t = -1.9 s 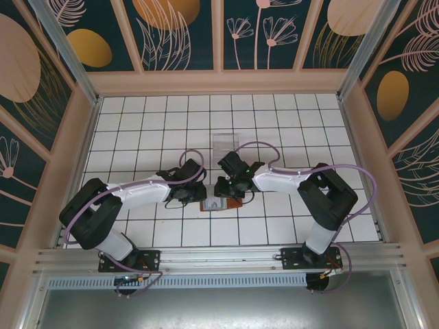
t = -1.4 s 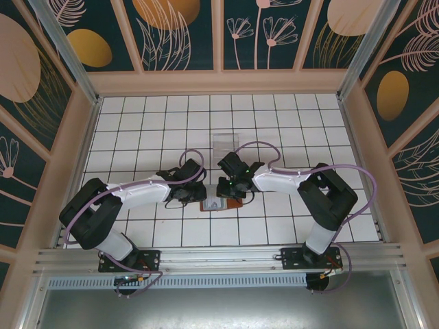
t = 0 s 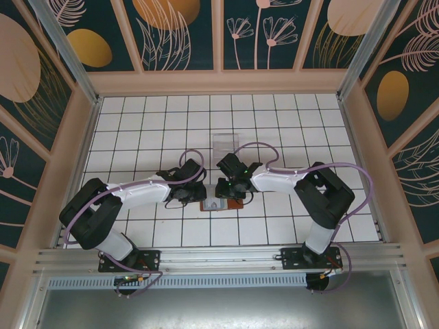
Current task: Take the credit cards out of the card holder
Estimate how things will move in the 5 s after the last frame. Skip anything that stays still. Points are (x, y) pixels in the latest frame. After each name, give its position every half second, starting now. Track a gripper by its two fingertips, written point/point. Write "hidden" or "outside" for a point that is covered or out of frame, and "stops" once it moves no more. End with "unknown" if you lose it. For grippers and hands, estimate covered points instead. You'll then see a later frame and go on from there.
white credit card: (215, 197) (215, 197) (216, 197) (216, 197) (216, 197) (216, 197) (216, 197) (217, 196) (223, 195) (229, 194) (238, 180)
right gripper: (217, 197)/(217, 192) (219, 195)/(219, 191) (220, 194)/(220, 190) (221, 194)/(221, 190) (221, 195)/(221, 191) (222, 195)/(222, 192) (222, 195)/(222, 193) (224, 195)/(224, 193) (230, 193)/(230, 191) (237, 192)/(237, 190) (242, 180)/(242, 178)

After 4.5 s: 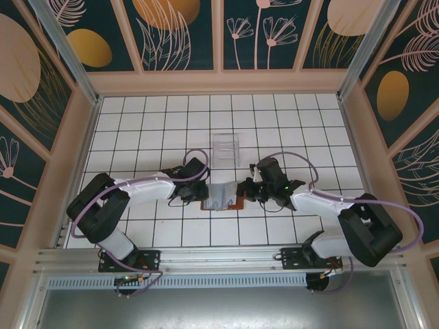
white credit card: (229, 194) (238, 180) (241, 163) (232, 155) (229, 154) stops
left gripper: (207, 196)/(207, 193) (207, 196)/(207, 193) (206, 196)/(206, 193) (205, 196)/(205, 193) (204, 196)/(204, 194) (203, 197)/(203, 194) (203, 197)/(203, 194) (202, 197)/(202, 195) (202, 197)/(202, 194) (198, 190)/(198, 188) (190, 185)/(190, 183)
right gripper: (237, 192)/(237, 190) (242, 180)/(242, 178) (244, 167)/(243, 165) (236, 156)/(235, 154) (233, 155)/(233, 153) (230, 156)/(230, 154) (229, 156)/(229, 154) (229, 155)/(229, 151) (227, 150)/(228, 145) (228, 159)/(228, 153) (214, 178)/(214, 171)

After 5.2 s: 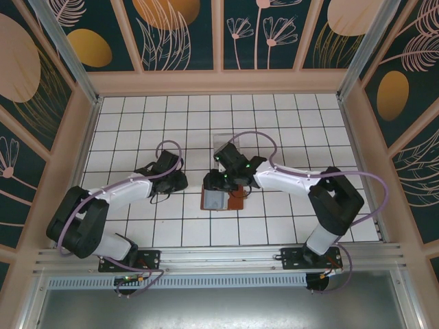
left gripper: (187, 184)/(187, 182) (187, 184)/(187, 182) (187, 184)/(187, 182) (187, 184)/(187, 182) (188, 184)/(188, 181) (196, 185)/(196, 182) (209, 191)/(209, 188) (209, 193)/(209, 191) stops
right gripper: (205, 187)/(205, 180) (196, 195)/(197, 188) (200, 196)/(200, 190) (205, 196)/(205, 192) (213, 198)/(213, 195) (241, 201)/(241, 196) (228, 195)/(228, 190) (220, 195)/(220, 190) stops

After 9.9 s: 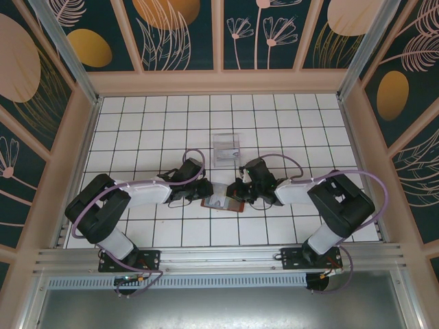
brown leather card holder: (224, 196) (223, 197) (222, 197) (222, 197) (218, 198) (215, 199) stops
white credit card: (219, 195) (222, 197) (228, 197) (231, 177) (237, 162) (229, 157) stops
left gripper: (212, 193)/(212, 190) (211, 193)/(211, 191) (210, 195)/(210, 192) (209, 196)/(209, 193) (209, 197)/(209, 194) (208, 197)/(208, 194) (204, 197)/(204, 194) stops
right gripper: (226, 194)/(226, 192) (230, 195)/(230, 193) (235, 195)/(235, 193) (234, 176)/(234, 174) (239, 168)/(239, 166) (235, 160)/(235, 158) (232, 156)/(232, 154) (230, 156)/(230, 154) (230, 157)/(230, 155) (229, 155)/(229, 152) (228, 154)/(228, 149)

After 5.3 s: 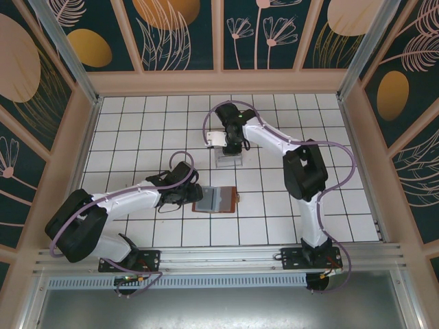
left gripper: (202, 197)/(202, 194) (202, 197)/(202, 194) (202, 197)/(202, 194) (202, 197)/(202, 194) (202, 197)/(202, 194) (204, 192)/(204, 189) (193, 182)/(193, 180) (188, 180)/(188, 177) (183, 178)/(183, 175) stops
right gripper: (228, 154)/(228, 149) (231, 164)/(231, 160) (231, 161)/(231, 157) (229, 155)/(229, 151) (227, 153)/(228, 149) (226, 154)/(224, 149) (216, 167)/(216, 161) (207, 178)/(207, 172) (197, 189)/(198, 183) (192, 195)/(193, 189) (194, 197)/(195, 191)

